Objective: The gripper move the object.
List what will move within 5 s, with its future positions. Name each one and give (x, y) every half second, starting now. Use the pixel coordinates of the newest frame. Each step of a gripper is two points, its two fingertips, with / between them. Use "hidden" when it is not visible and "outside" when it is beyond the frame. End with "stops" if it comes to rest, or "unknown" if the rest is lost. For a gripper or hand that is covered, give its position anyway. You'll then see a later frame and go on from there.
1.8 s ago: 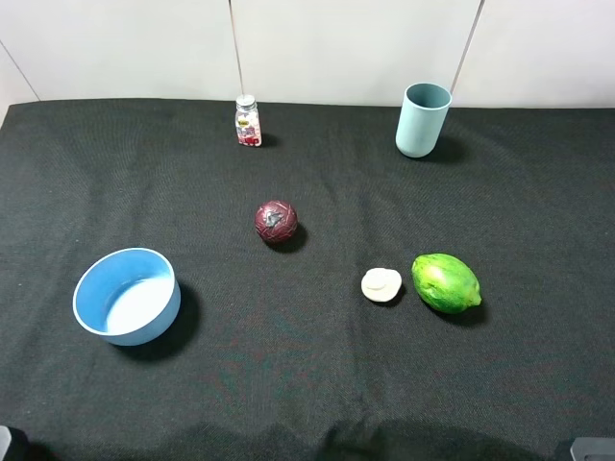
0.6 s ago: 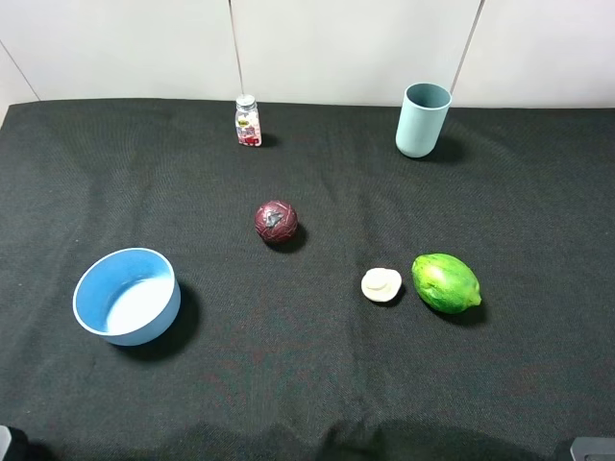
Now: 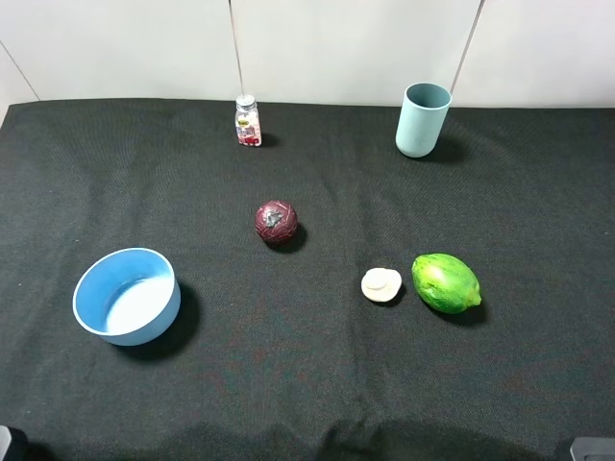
black robot gripper: outside (490, 115)/(562, 108) (418, 126)/(480, 115) (340, 151)/(384, 133) (279, 180)/(307, 158) (258, 214)/(284, 192) (259, 237)/(283, 212) (258, 248)/(283, 217) (255, 252)/(283, 217) (259, 255)/(286, 217) (264, 252)/(286, 219)

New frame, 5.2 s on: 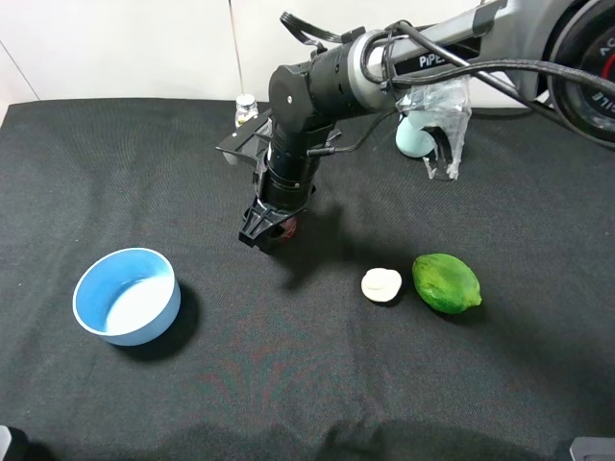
dark purple round fruit: (276, 222) (277, 209) (278, 196) (302, 174) (327, 153) (378, 138) (432, 119) (476, 106) (502, 99) (505, 100) (496, 109)
black robot gripper: (266, 251)/(285, 220) (265, 236)/(286, 207) (263, 222)/(286, 195) (282, 200)/(312, 174) (301, 179)/(338, 154) (352, 161)/(394, 138) (404, 139)/(451, 123) (446, 122)/(494, 114) (473, 114)/(519, 110) (477, 113)/(522, 111) (469, 121)/(512, 119)

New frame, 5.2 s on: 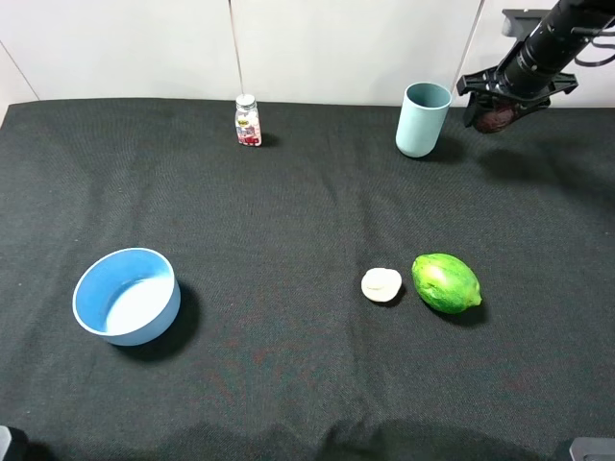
dark purple round fruit: (493, 113) (490, 125) (490, 132) (490, 131) (489, 131) (488, 136) stops
black robot gripper: (466, 125)/(508, 122) (465, 137)/(505, 133) (465, 144)/(504, 138) (465, 145)/(504, 135) (466, 146)/(501, 132) (463, 148)/(504, 131) (460, 149)/(508, 129) (462, 145)/(512, 123) (473, 131)/(524, 108) (485, 114)/(539, 95) (505, 86)/(570, 72)

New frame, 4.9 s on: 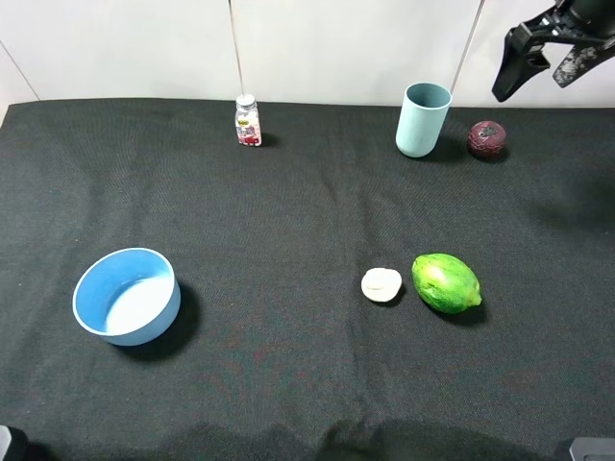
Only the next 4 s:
black robot gripper: (498, 98)/(559, 83) (526, 50)/(604, 39) outside outside outside outside outside outside outside

